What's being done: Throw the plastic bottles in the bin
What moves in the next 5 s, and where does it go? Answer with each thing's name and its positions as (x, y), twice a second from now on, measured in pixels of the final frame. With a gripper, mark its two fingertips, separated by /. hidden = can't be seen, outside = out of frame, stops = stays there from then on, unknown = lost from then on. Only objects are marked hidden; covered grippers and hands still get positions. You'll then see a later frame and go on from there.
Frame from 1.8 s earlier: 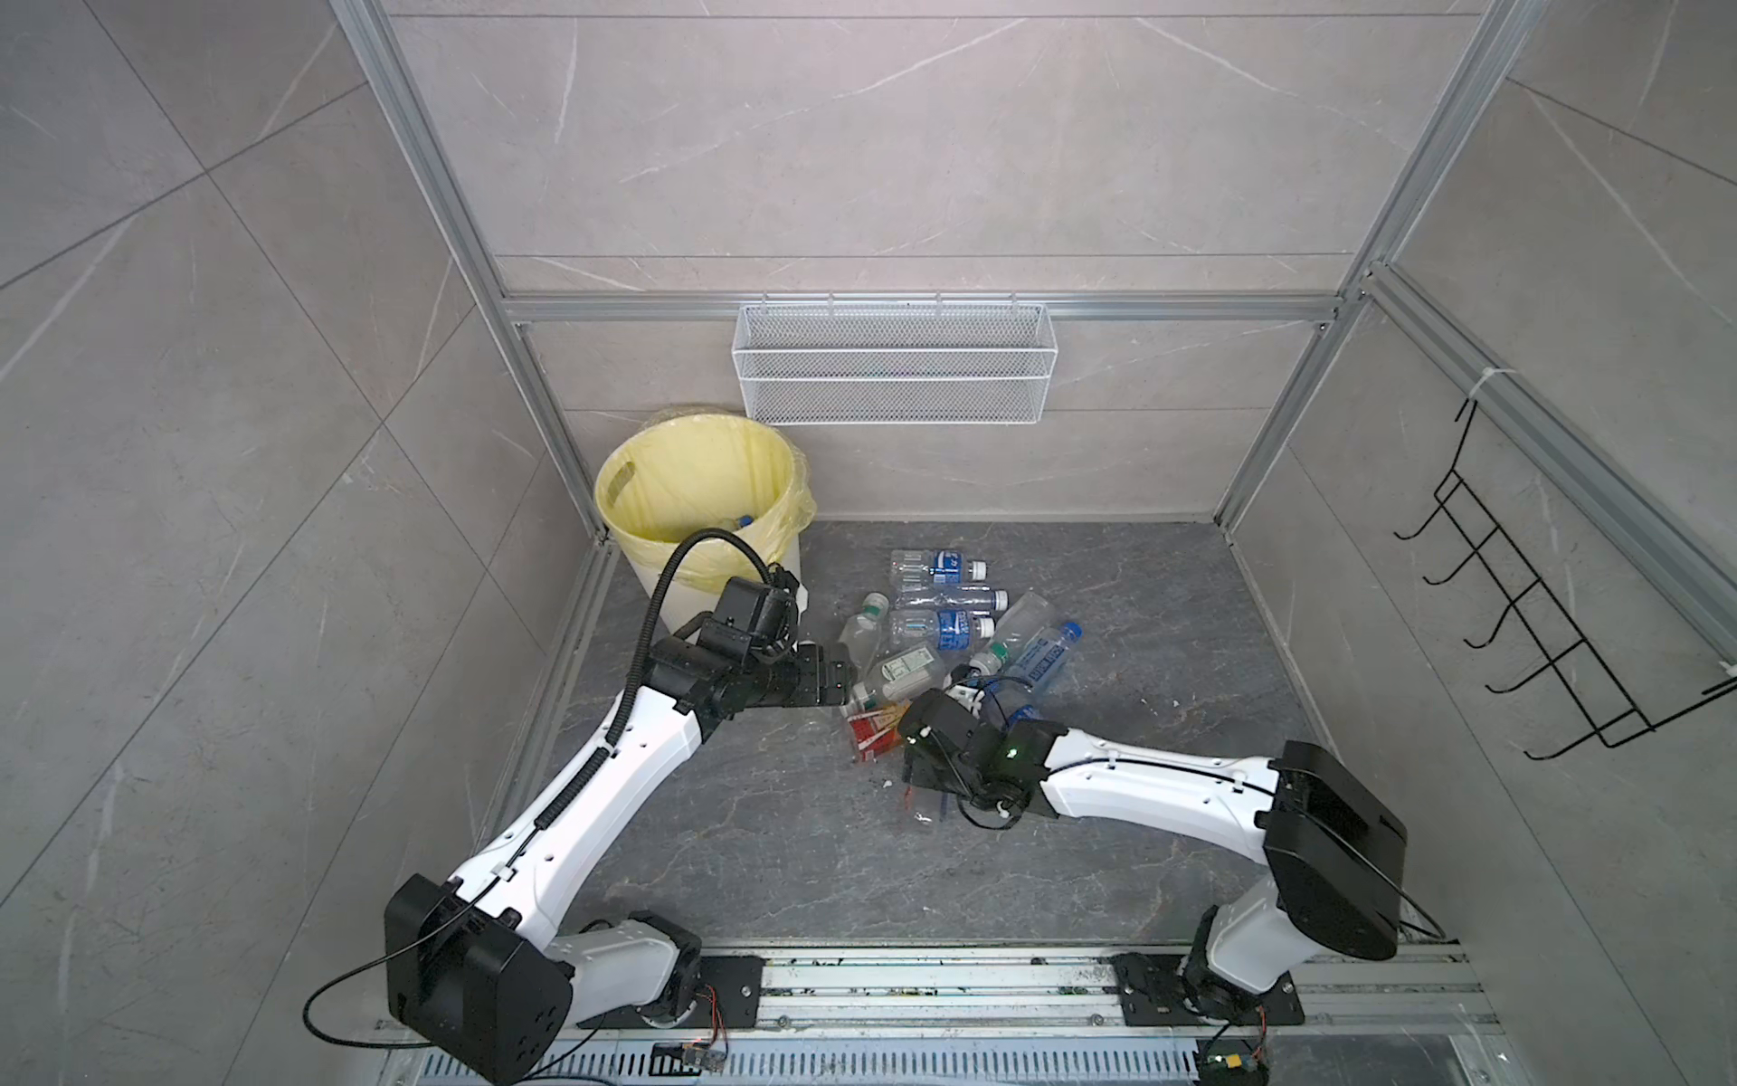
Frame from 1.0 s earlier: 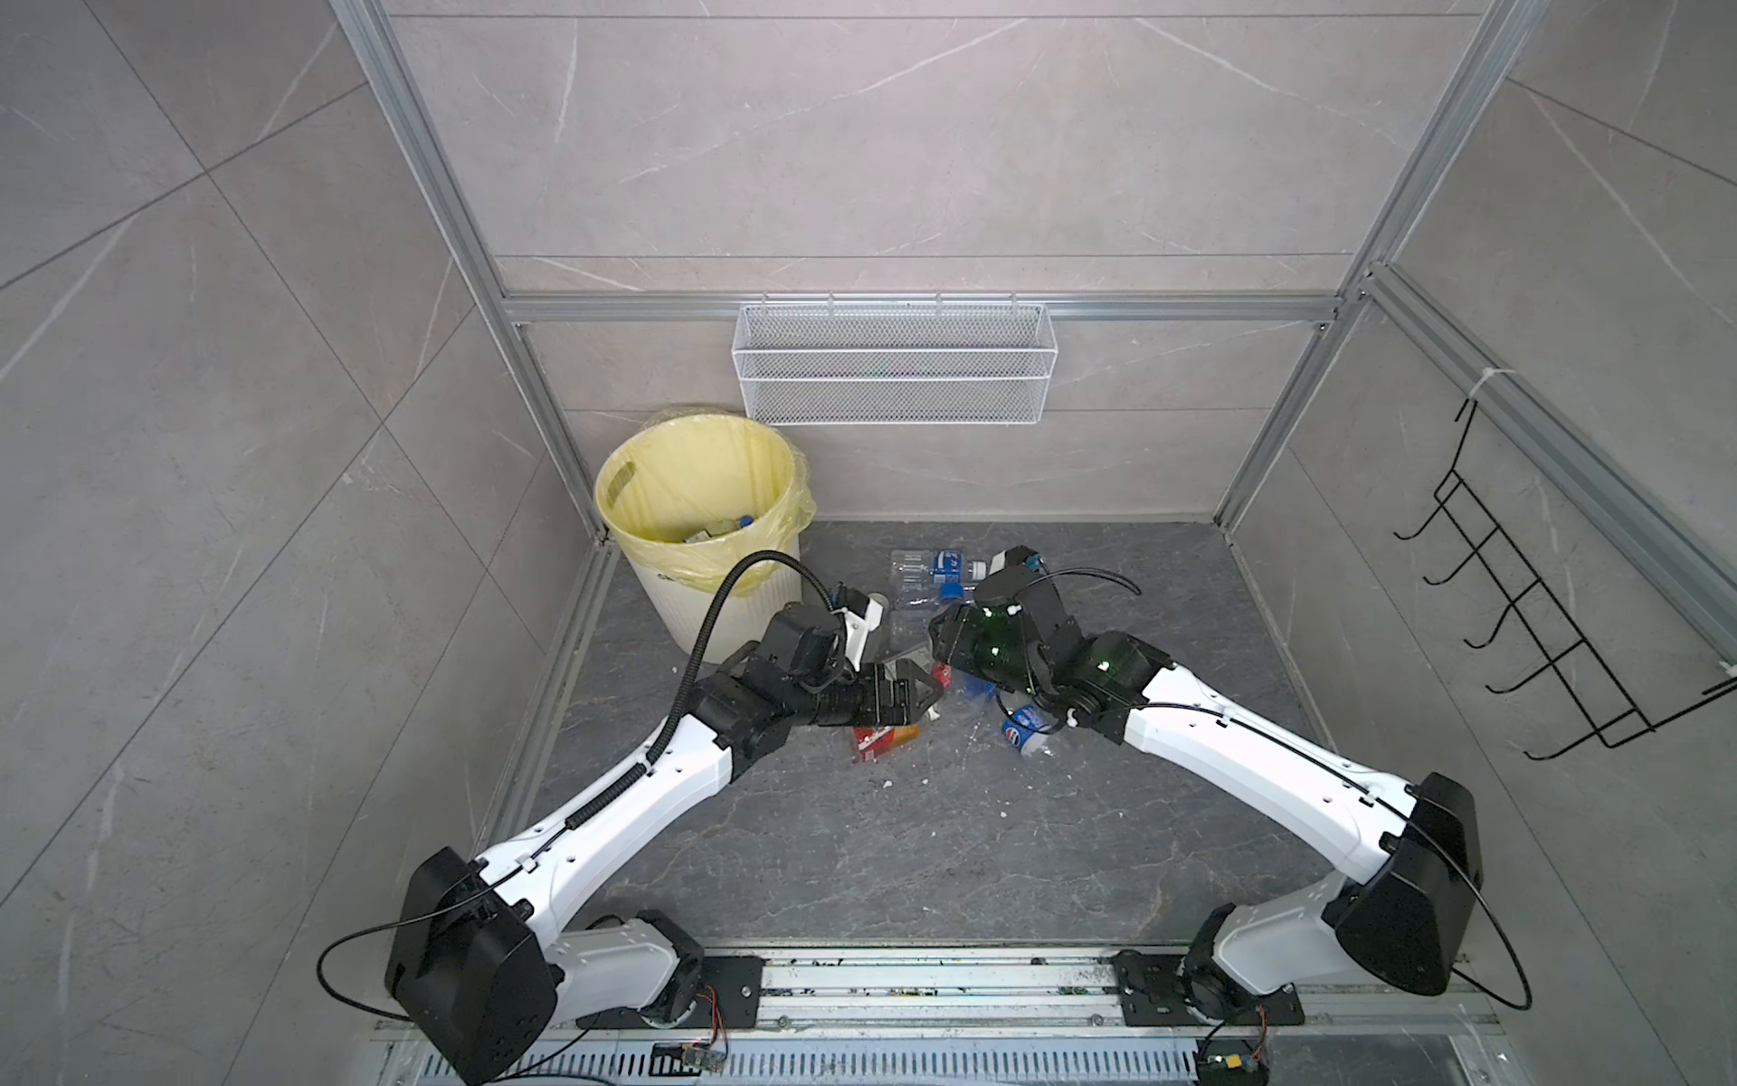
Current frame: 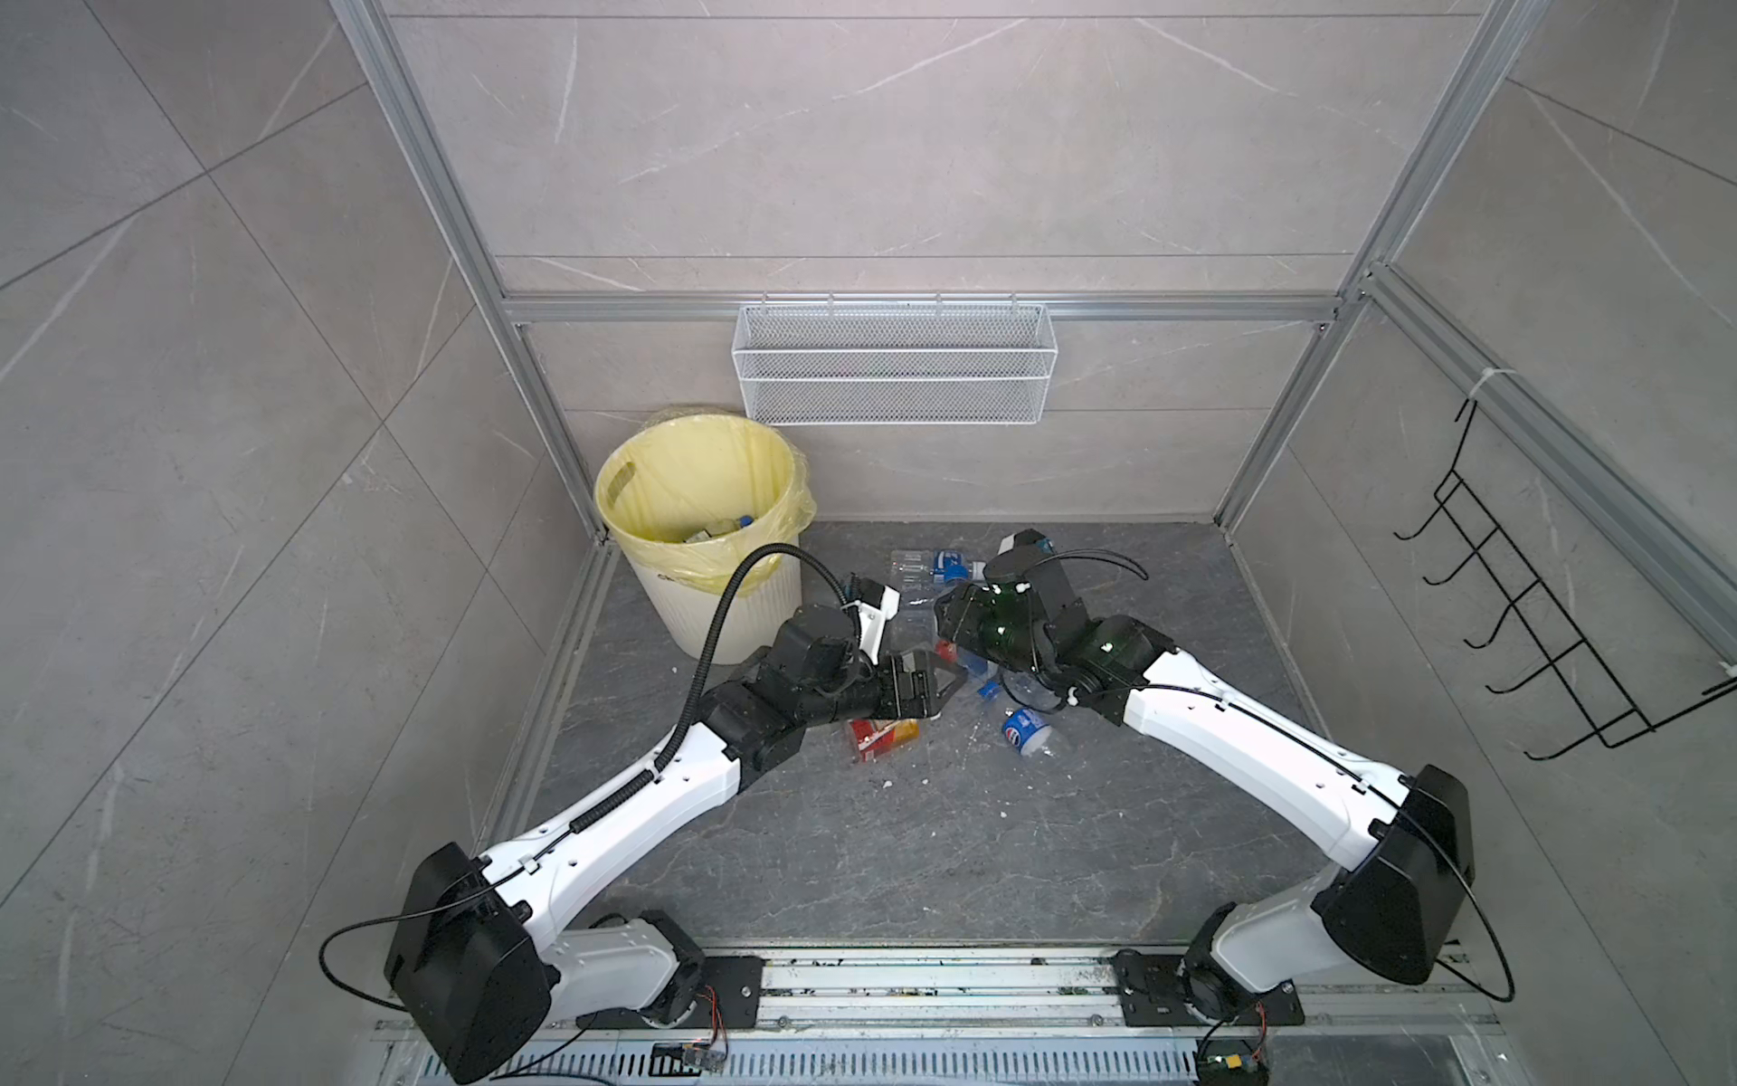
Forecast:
clear bottle with red and blue label: (950, 654) (945, 650) (941, 647) (937, 646) (933, 646) (928, 649) (914, 642) (828, 546) (697, 396) hidden hidden
left gripper: (950, 700)/(947, 665) (959, 700)/(954, 667) (952, 697)/(946, 662) (947, 692)/(940, 658) (946, 688)/(934, 659) (944, 690)/(929, 665) (928, 687)/(914, 663) (847, 610)/(824, 585) (729, 486)/(691, 459) (757, 508)/(741, 459) (801, 538)/(790, 491)
right gripper: (947, 641)/(936, 605) (943, 632)/(932, 599) (940, 630)/(929, 597) (936, 633)/(925, 601) (932, 635)/(921, 603) (928, 632)/(917, 598) (925, 620)/(918, 583) (920, 614)/(910, 573) (911, 616)/(894, 568) (907, 622)/(887, 573) (923, 665)/(909, 622)

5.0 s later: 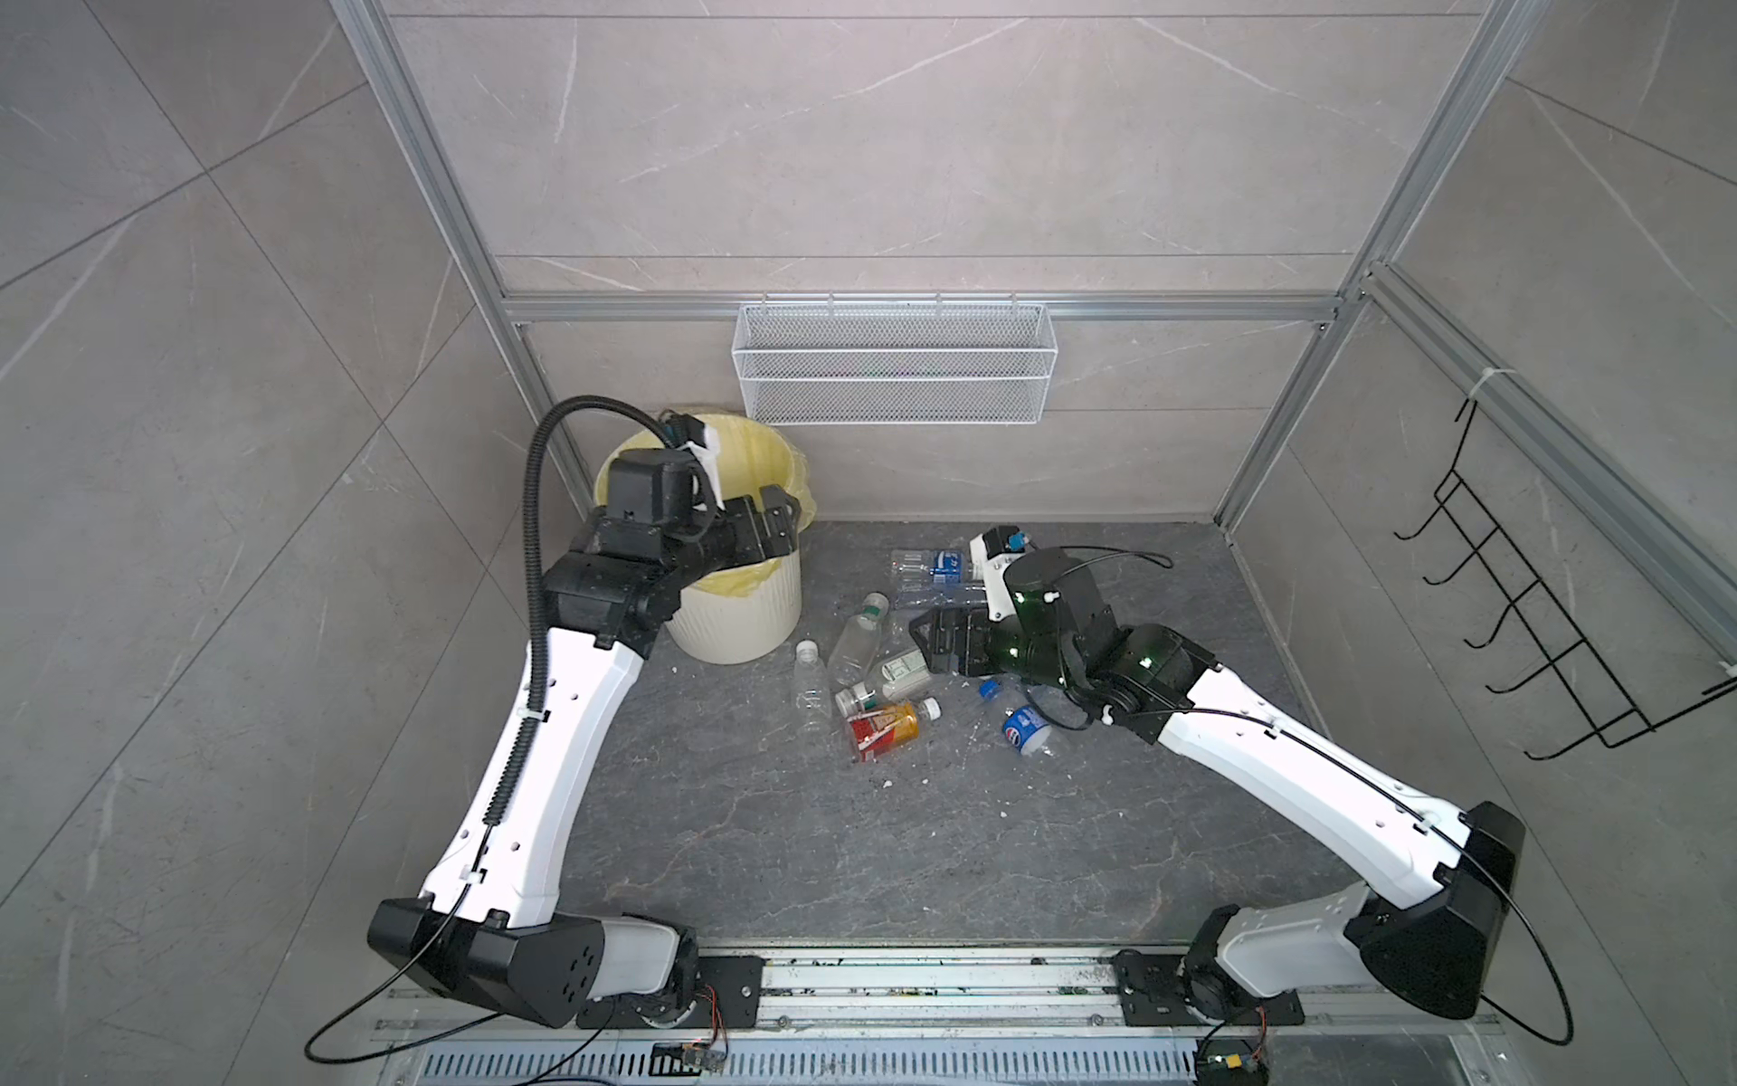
clear bottle with blue label and blue cap: (1018, 719) (1018, 719) (1018, 719) (1018, 719) (1018, 719) (1002, 707) (986, 695) (970, 689) (955, 687) (948, 683) (941, 686)
left gripper: (801, 538)/(790, 491) (939, 630)/(936, 589) (961, 676)/(958, 637) (975, 702)/(972, 665) (977, 700)/(974, 665) (975, 694)/(971, 661) (972, 688)/(967, 658) (955, 669)/(945, 633) (943, 662)/(932, 626) (940, 665)/(927, 632) (935, 672)/(923, 641)
right gripper: (923, 665)/(909, 622) (999, 728)/(996, 681) (1006, 741)/(1005, 698) (1006, 752)/(1006, 712) (996, 760)/(996, 722) (986, 760)/(981, 723) (976, 760)/(966, 725) (969, 758)/(954, 723) (962, 755)/(946, 722) (956, 753)/(938, 720) (951, 752)/(930, 715)

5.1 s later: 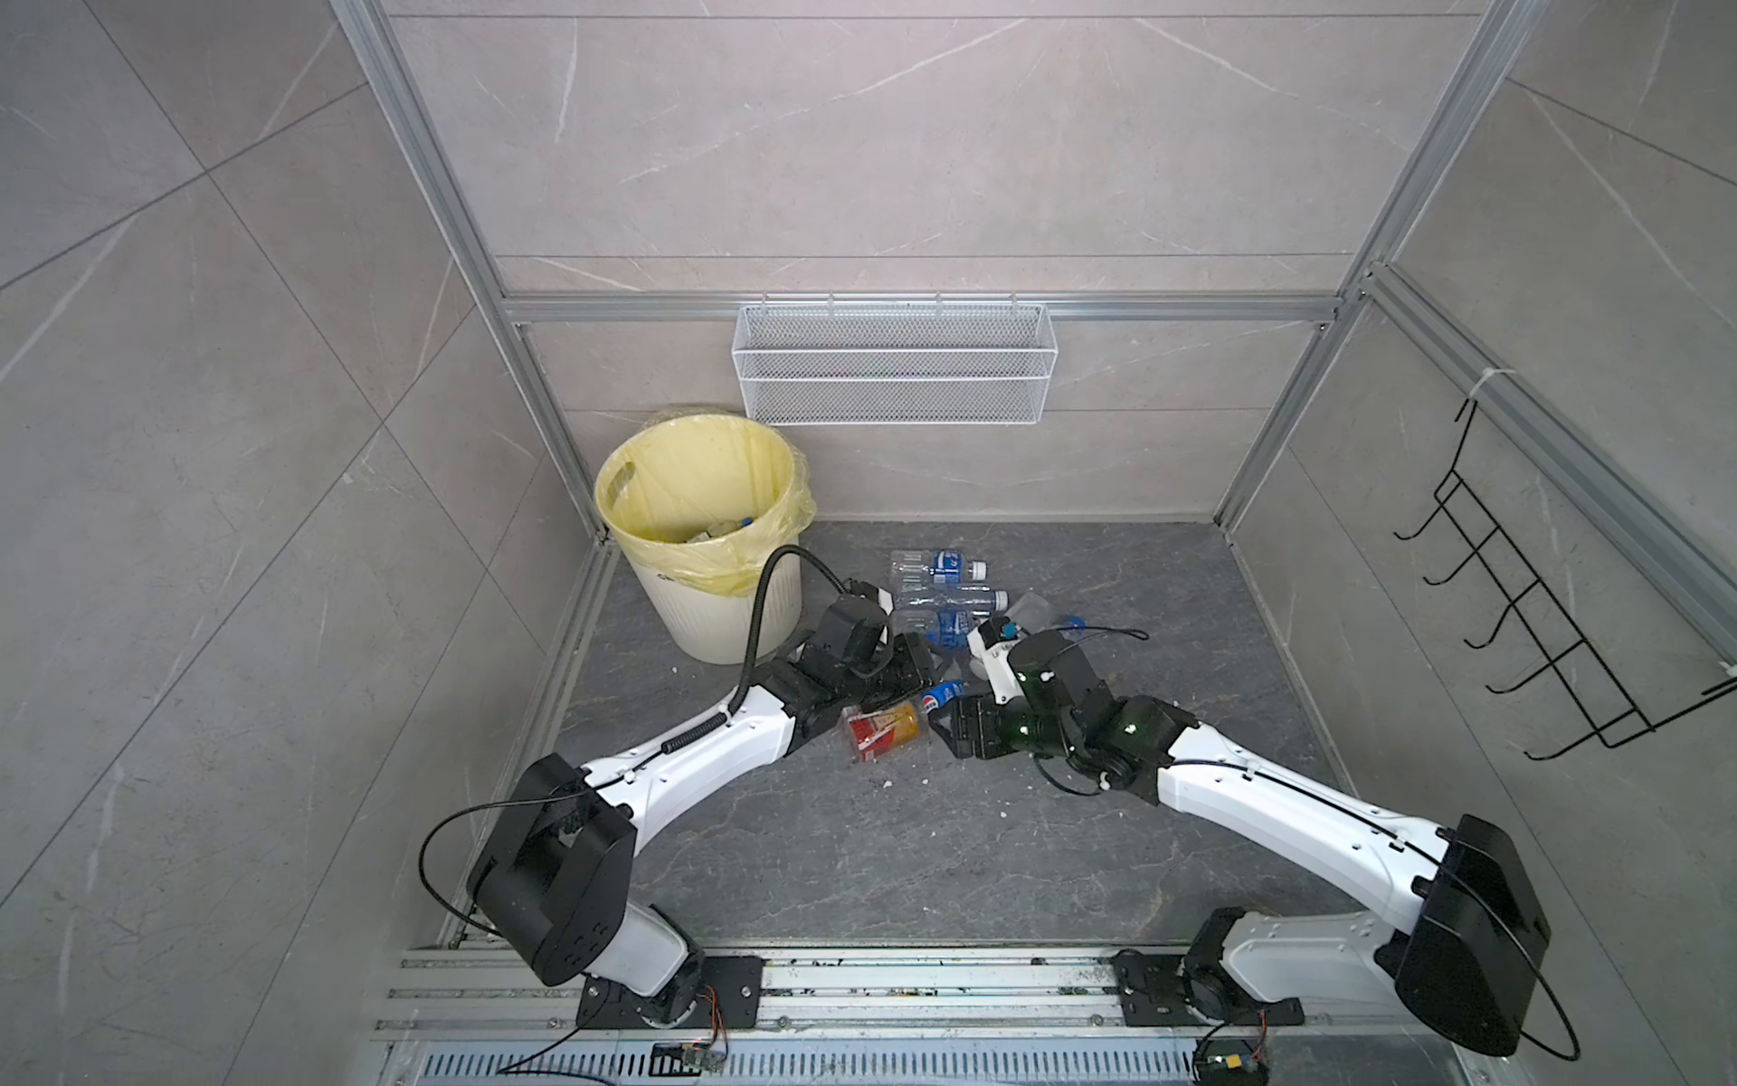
clear bottle with blue label and blue cap: (939, 687) (912, 652) (799, 502) (715, 465) (712, 493) hidden (735, 516) stops
left gripper: (934, 673)/(923, 643) (915, 633)/(898, 597) (799, 499)/(790, 455) (727, 436)/(705, 388) (721, 438)/(696, 390) (824, 502)/(813, 456) (929, 580)/(919, 542) (980, 593)/(967, 561) (986, 592)/(973, 565) (976, 613)/(963, 583) (965, 633)/(955, 599)
right gripper: (950, 752)/(928, 714) (947, 741)/(920, 695) (891, 687)/(861, 634) (876, 681)/(846, 627) (882, 694)/(855, 641) (915, 705)/(897, 654) (996, 698)/(995, 652) (1023, 693)/(1030, 652) (1013, 679)/(1023, 641) (1018, 685)/(1025, 650) (1031, 710)/(1034, 675)

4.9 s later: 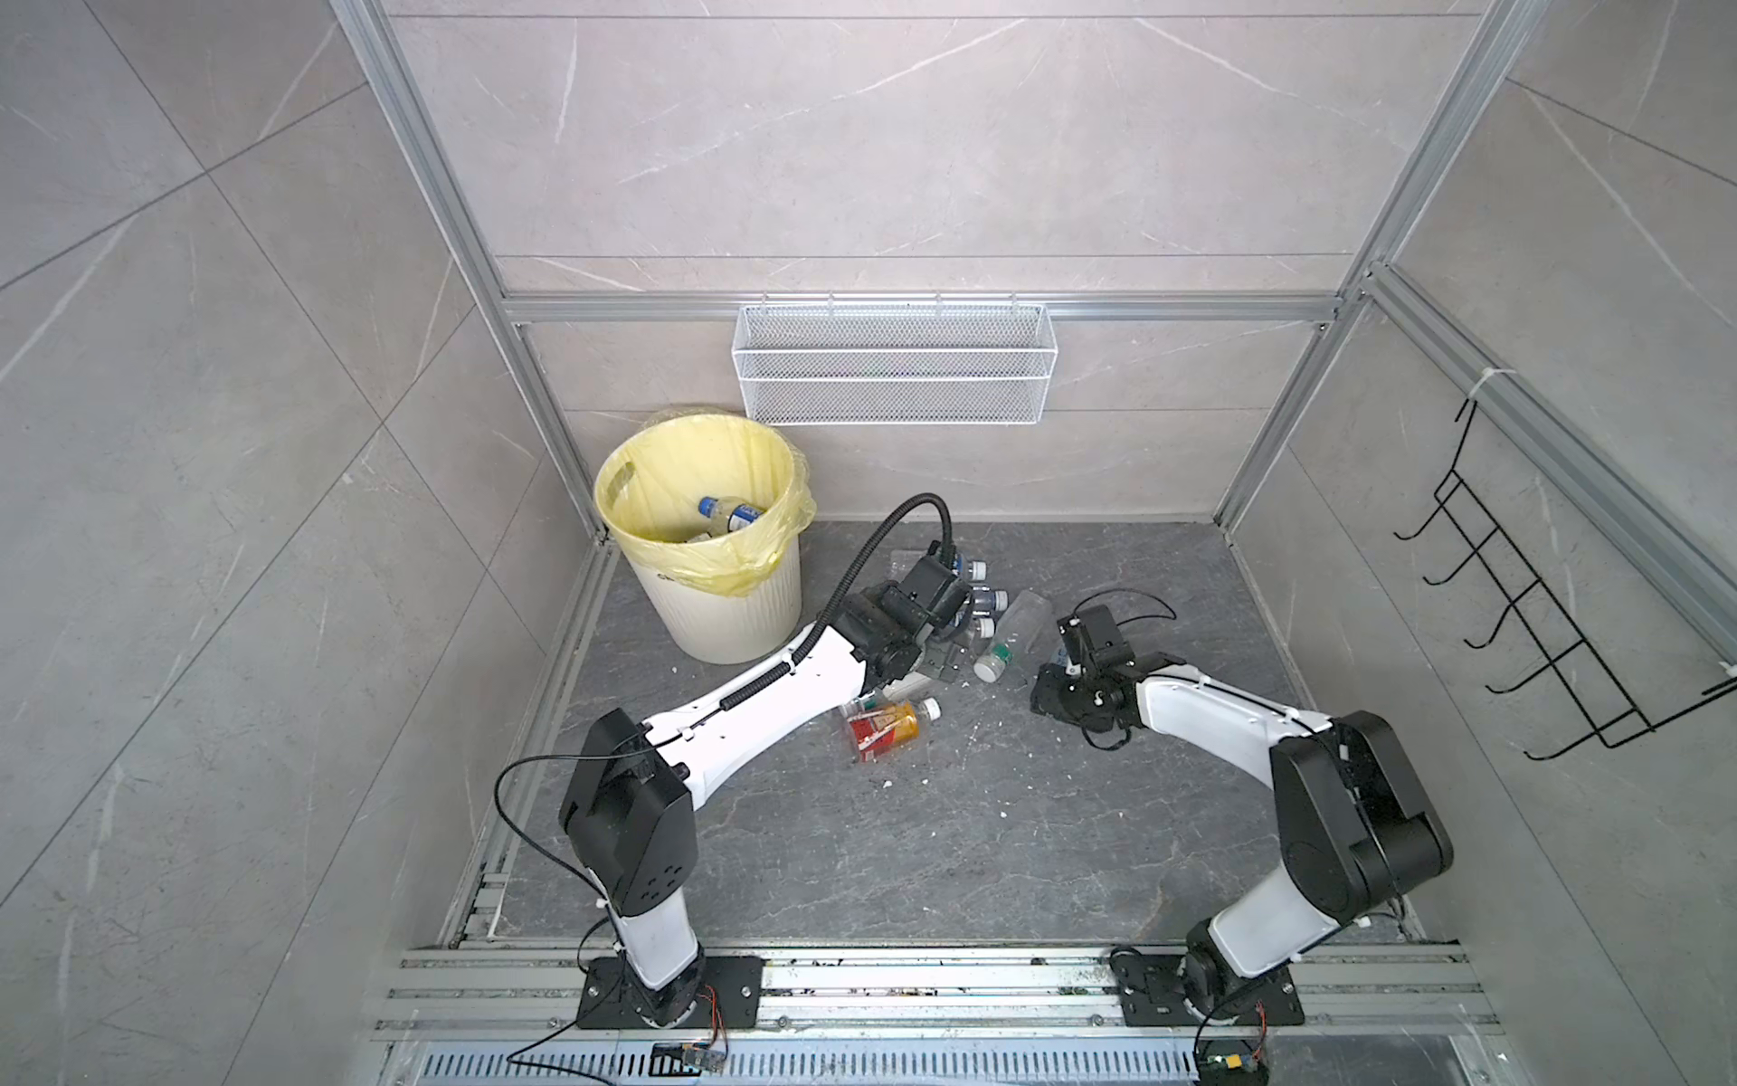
blue-tinted bottle with blue cap: (1059, 665) (1023, 649) (965, 655) (950, 648) (937, 643) (918, 626) (864, 551) (748, 424) (700, 487) hidden (706, 538)
left gripper: (969, 630)/(958, 597) (942, 652)/(936, 611) (926, 631)/(920, 591) (938, 634)/(929, 596) (944, 636)/(929, 603) (936, 619)/(914, 591) (891, 560)/(867, 527) (782, 455)/(760, 409) (764, 459)/(748, 409) (789, 493)/(777, 440) (862, 585)/(857, 537)
right gripper: (1034, 709)/(1039, 673) (1010, 717)/(999, 684) (968, 739)/(948, 704) (956, 733)/(930, 696) (948, 730)/(916, 689) (941, 725)/(909, 680) (936, 698)/(906, 647) (896, 668)/(866, 612) (887, 680)/(860, 623) (895, 689)/(873, 632) (934, 697)/(926, 645)

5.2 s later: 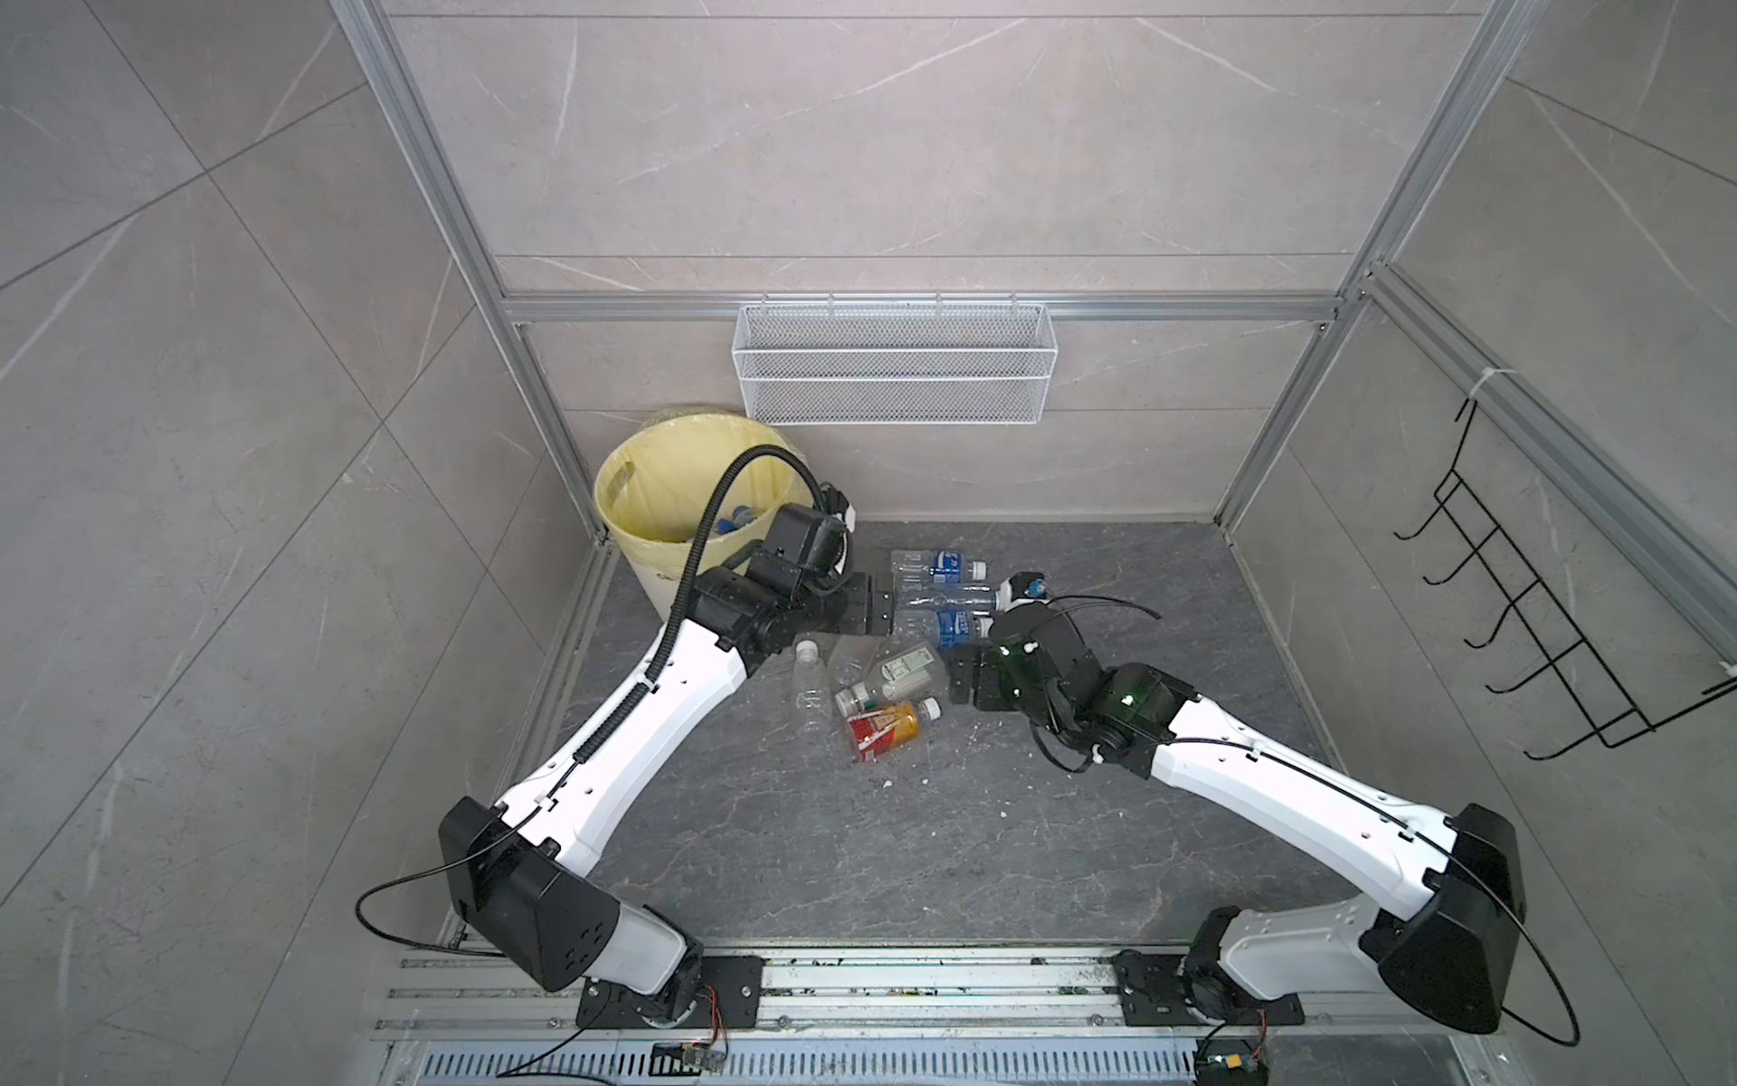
clear bottle with green band: hidden (1012, 635) (1012, 635) (1012, 635) (1010, 638) (1023, 648) (1015, 641) (988, 624) (947, 633) (931, 627) (871, 568)
left gripper: (893, 624)/(890, 581) (947, 681)/(947, 641) (953, 703)/(953, 665) (964, 691)/(964, 653) (966, 695)/(966, 660) (966, 695)/(966, 660) (956, 680)/(953, 642) (939, 654)/(931, 614) (936, 635)/(925, 597) (942, 622)/(920, 592) (888, 576)/(866, 541)
right gripper: (953, 700)/(950, 652) (996, 681)/(1004, 638) (990, 681)/(1000, 639) (983, 676)/(994, 636) (975, 658)/(989, 621) (984, 678)/(998, 643) (991, 697)/(995, 663) (991, 714)/(980, 681) (964, 728)/(942, 692) (955, 728)/(923, 690) (929, 717)/(899, 673)

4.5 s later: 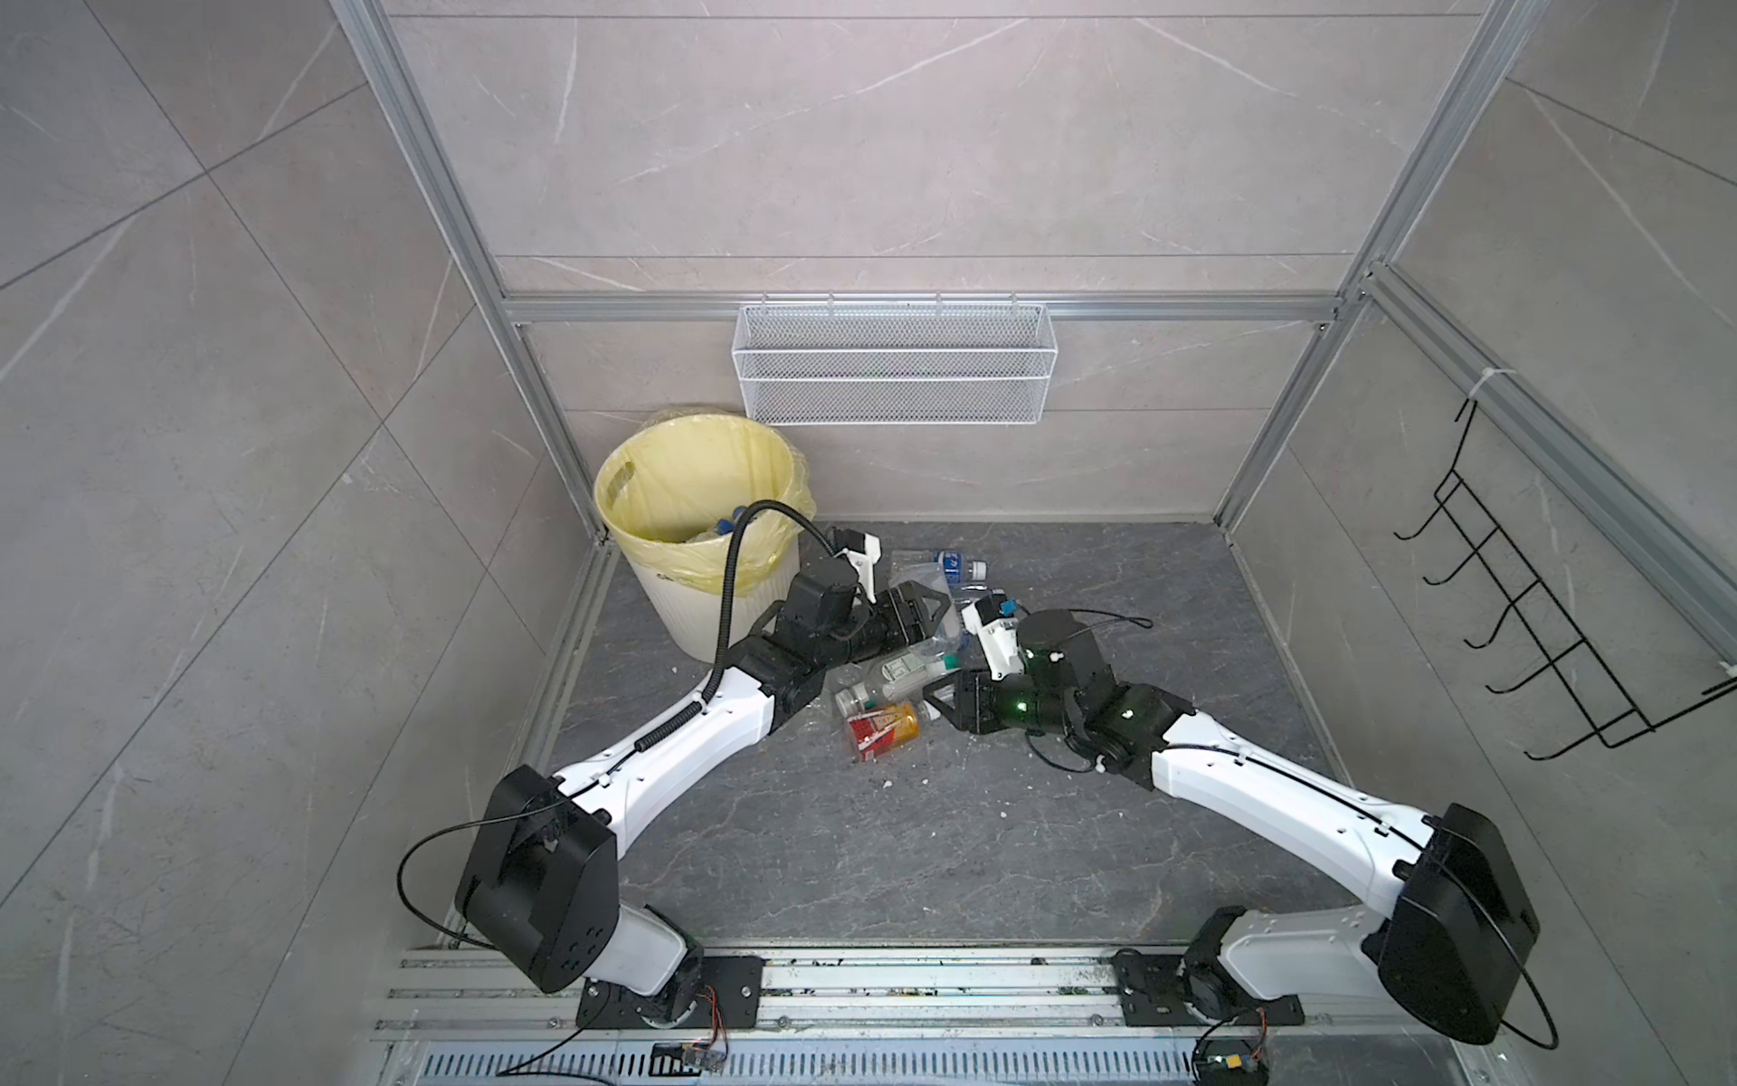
clear bottle with green band: (931, 627) (871, 568) (811, 509) (736, 440) (691, 449) (702, 518) stops
left gripper: (942, 622)/(920, 592) (888, 576)/(866, 541) (835, 531)/(812, 491) (767, 471)/(742, 425) (734, 448)/(712, 397) (782, 504)/(769, 451) (884, 617)/(881, 572) (892, 698)/(892, 657) (894, 700)/(894, 657) (885, 696)/(883, 652) (874, 696)/(872, 652)
right gripper: (955, 728)/(923, 690) (929, 717)/(899, 673) (903, 706)/(876, 657) (881, 700)/(857, 645) (880, 711)/(858, 658) (892, 724)/(876, 672) (932, 735)/(931, 684) (932, 762)/(938, 714) (901, 781)/(908, 737) (877, 769)/(882, 721) (873, 756)/(876, 708)

